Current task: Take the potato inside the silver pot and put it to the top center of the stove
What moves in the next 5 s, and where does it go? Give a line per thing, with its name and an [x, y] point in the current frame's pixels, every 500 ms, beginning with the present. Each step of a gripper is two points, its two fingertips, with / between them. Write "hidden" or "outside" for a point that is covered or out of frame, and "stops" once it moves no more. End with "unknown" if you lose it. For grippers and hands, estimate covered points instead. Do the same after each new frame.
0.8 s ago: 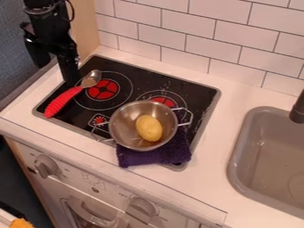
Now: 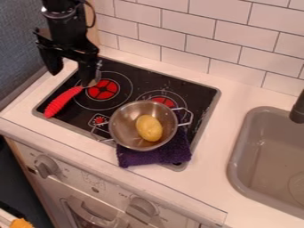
yellow potato: [149, 128] [149, 128] [149, 128] [150, 129] [150, 130] [148, 125] [137, 102] [126, 79] [114, 56] [125, 70] [130, 74]
silver pot: [143, 125] [143, 125] [143, 125] [146, 125] [149, 126] [149, 126] [148, 125] stops
black robot gripper: [55, 73]/[86, 85] [89, 82]/[123, 96] [122, 91]/[160, 107] [128, 110]/[163, 124] [133, 129]/[165, 142] [133, 125]/[161, 135] [124, 104]/[149, 113] [114, 82]/[138, 90] [105, 61]/[127, 68] [115, 74]/[137, 81] [117, 78]/[141, 86]

